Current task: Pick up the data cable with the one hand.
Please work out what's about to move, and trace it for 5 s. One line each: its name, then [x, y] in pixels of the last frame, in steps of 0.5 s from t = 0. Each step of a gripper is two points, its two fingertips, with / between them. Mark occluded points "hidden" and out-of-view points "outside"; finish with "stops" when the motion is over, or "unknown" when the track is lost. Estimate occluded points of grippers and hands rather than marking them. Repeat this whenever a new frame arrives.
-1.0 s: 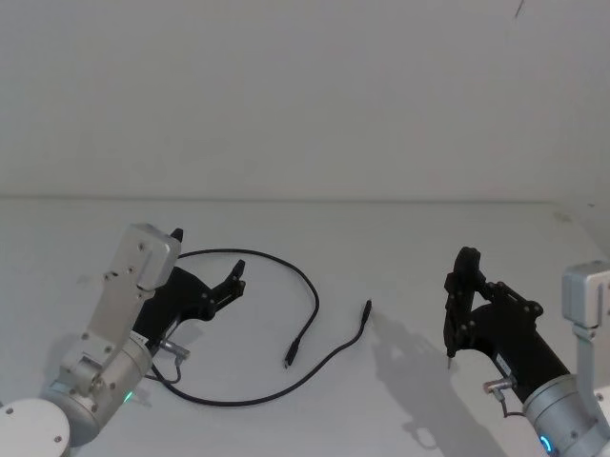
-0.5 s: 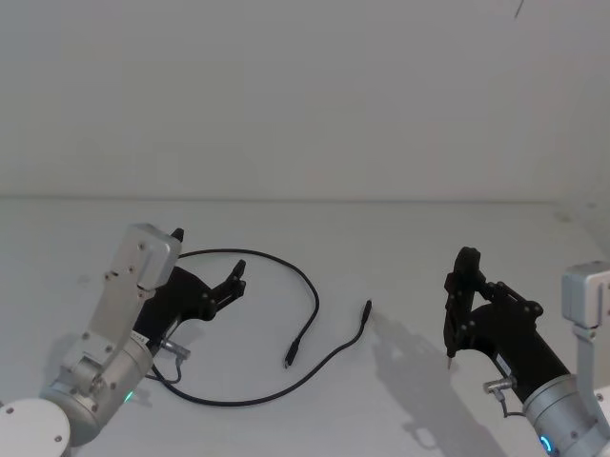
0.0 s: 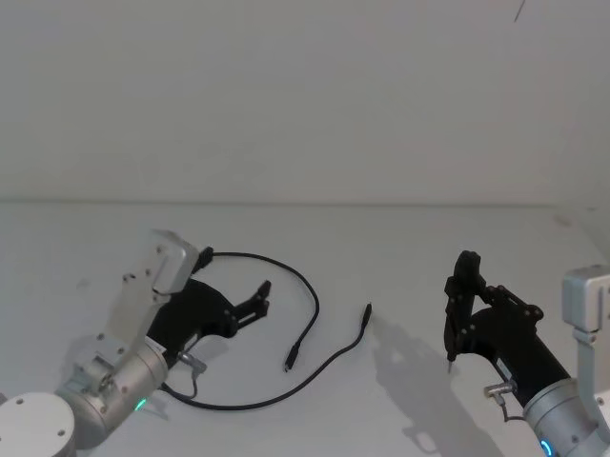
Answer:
left gripper: [210, 248]/[268, 283] [267, 292]/[318, 327] [330, 326]/[376, 362] [336, 326]/[383, 365] [342, 327]/[389, 369] [345, 329]/[393, 373] [335, 337]/[383, 381] [325, 345]/[374, 389] [332, 355]/[366, 386] [342, 362]/[355, 373] [348, 361]/[356, 368]

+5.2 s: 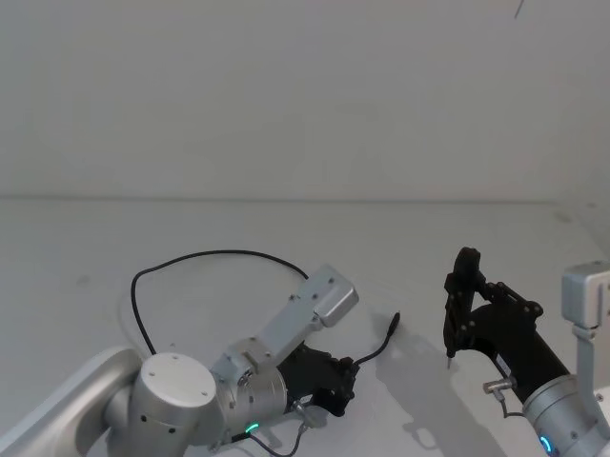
black test pen: [459, 300] [459, 300] [459, 300] [458, 298] [453, 291] [438, 265] [433, 267] [428, 271] [424, 262] stops
left gripper: [350, 361]/[357, 368] [363, 358]/[370, 364] [356, 367]/[363, 374] [342, 372]/[348, 380] [329, 375]/[336, 383] stops
right gripper: [451, 277]/[475, 271] [451, 277]/[475, 271] [451, 280]/[475, 274] [449, 277]/[474, 272] [445, 266]/[470, 262] [433, 239]/[458, 236] [429, 241]/[454, 238] [425, 246]/[450, 244] [421, 236]/[446, 234] stops

